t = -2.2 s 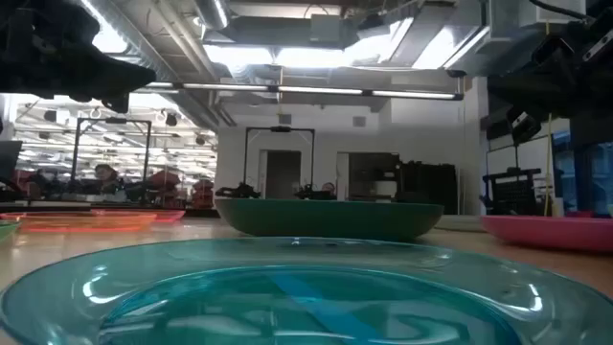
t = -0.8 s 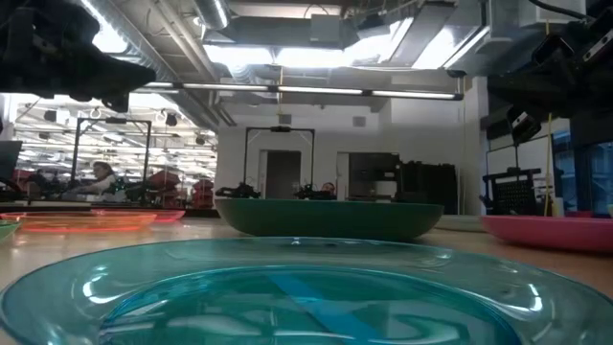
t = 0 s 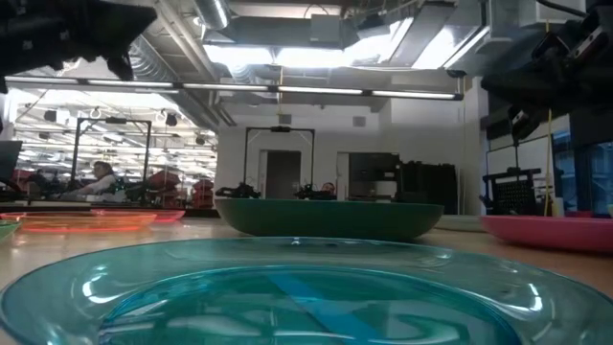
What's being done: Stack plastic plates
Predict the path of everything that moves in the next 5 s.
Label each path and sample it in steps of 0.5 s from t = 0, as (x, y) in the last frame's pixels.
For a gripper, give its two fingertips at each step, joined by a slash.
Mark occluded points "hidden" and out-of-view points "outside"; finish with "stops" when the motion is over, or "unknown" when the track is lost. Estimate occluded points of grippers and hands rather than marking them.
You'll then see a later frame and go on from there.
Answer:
dark green plate: (329, 218) (329, 218) (329, 218) (329, 218) (329, 218) (329, 218) (329, 218) (327, 218) (340, 214) (427, 135) (514, 56)
robot's left gripper: (156, 8)/(155, 8) outside (269, 6)/(269, 6) outside outside outside outside outside outside outside outside
robot's right gripper: (484, 75)/(483, 76) (477, 95)/(476, 96) (444, 100)/(444, 100) (397, 112)/(397, 112) (385, 160)/(393, 167) (378, 184)/(389, 190) (366, 203)/(377, 209) (369, 212)/(371, 213) (368, 191)/(369, 191) (406, 120)/(406, 120) (481, 87)/(481, 87)

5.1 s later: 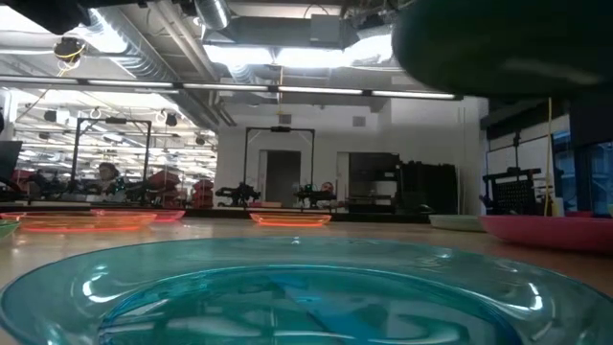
dark green plate: (532, 40) (599, 46) (602, 121) (606, 182) (607, 189) (608, 196) (608, 196) (608, 196) hidden hidden hidden
opaque pink plate: (563, 233) (563, 233) (563, 233) (563, 233) (563, 233) (563, 233) (563, 233) (563, 233) (545, 208) (522, 177) (533, 104)
robot's right gripper: (493, 80)/(493, 80) (599, 86)/(599, 86) outside outside outside (528, 117)/(515, 126) (500, 170)/(489, 168) (507, 216)/(493, 212) (505, 222)/(502, 222) (455, 171)/(455, 170) (477, 97)/(477, 97)

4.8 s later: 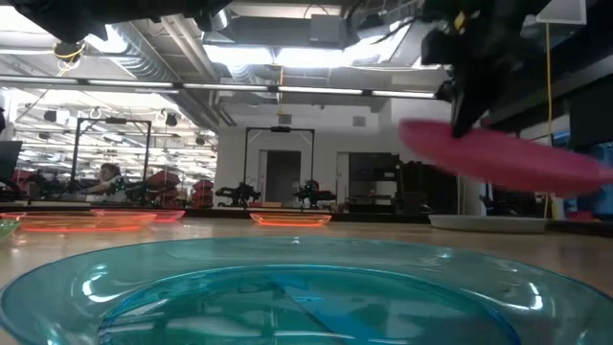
opaque pink plate: (509, 158) (567, 46) (603, 29) hidden hidden hidden hidden hidden hidden hidden hidden
robot's right gripper: (458, 125)/(458, 125) (522, 65)/(522, 65) outside outside outside (599, 125)/(574, 129) (488, 156)/(484, 152) (485, 200)/(483, 197) (486, 213)/(484, 209) (488, 222)/(485, 218) (485, 221)/(484, 220)

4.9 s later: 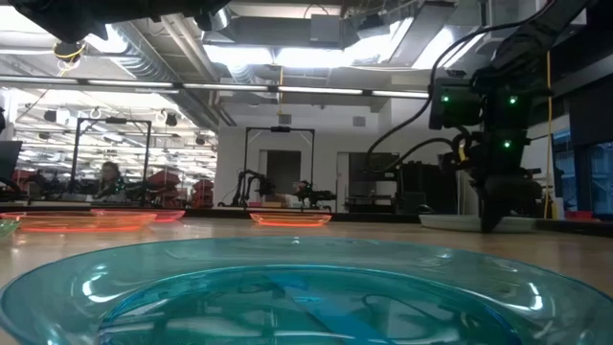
dark green plate: hidden hidden hidden hidden hidden hidden (604, 196) (579, 199) (570, 199) stops
pale grey plate: (478, 223) (473, 209) (512, 158) (581, 92) (607, 39) hidden (610, 179) (591, 165) (592, 166) hidden hidden
light green plate: hidden hidden hidden hidden hidden hidden (603, 219) (578, 230) (569, 233) stops
robot's right gripper: (486, 222)/(486, 222) (490, 194)/(490, 194) (539, 124)/(538, 125) outside outside outside outside outside outside outside outside/(571, 81)

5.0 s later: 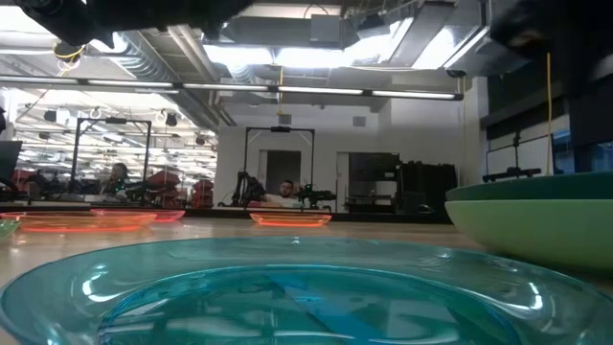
translucent orange plate: (291, 219) (291, 219) (291, 219) (291, 219) (291, 219) (300, 202) (315, 173) (329, 144) (349, 109) (366, 86) (375, 84)
robot's left gripper: outside (288, 46)/(288, 46) (279, 116)/(282, 116) (279, 178)/(282, 182) (280, 208)/(280, 215) (275, 218)/(275, 222) (281, 198)/(281, 199) (312, 129)/(312, 129) (327, 90)/(327, 91) (333, 72)/(333, 72) (336, 68)/(335, 68)
robot's right gripper: outside/(571, 81) (454, 82)/(427, 90) (441, 122)/(417, 131) (423, 126)/(404, 131) (409, 128)/(395, 129) (409, 128)/(395, 129) (390, 113)/(381, 114) (388, 67)/(382, 60) (380, 48)/(374, 41) (393, 60)/(386, 55) (393, 60)/(392, 59)

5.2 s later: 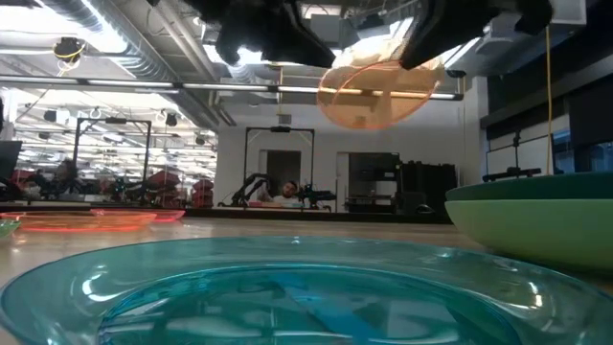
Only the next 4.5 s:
translucent orange plate: (379, 83) (496, 112) (589, 134) hidden hidden hidden hidden hidden hidden hidden
translucent teal plate: (306, 305) (306, 305) (306, 305) (306, 305) (306, 305) (298, 298) (278, 282) (280, 257) (315, 220) (349, 183)
robot's left gripper: (333, 57)/(331, 59) (320, 22)/(320, 25) (325, 14)/(325, 15) (313, 85)/(313, 79) (285, 206)/(284, 197) (279, 247)/(274, 237) (289, 257)/(284, 254) (314, 164)/(314, 164) (322, 116)/(322, 116) (321, 94)/(321, 94)
robot's right gripper: (404, 55)/(404, 55) outside outside outside/(594, 82) (589, 49)/(539, 80) (592, 65)/(541, 92) (556, 68)/(517, 91) (420, 97)/(409, 111) (391, 66)/(391, 83) (387, 104)/(387, 106)

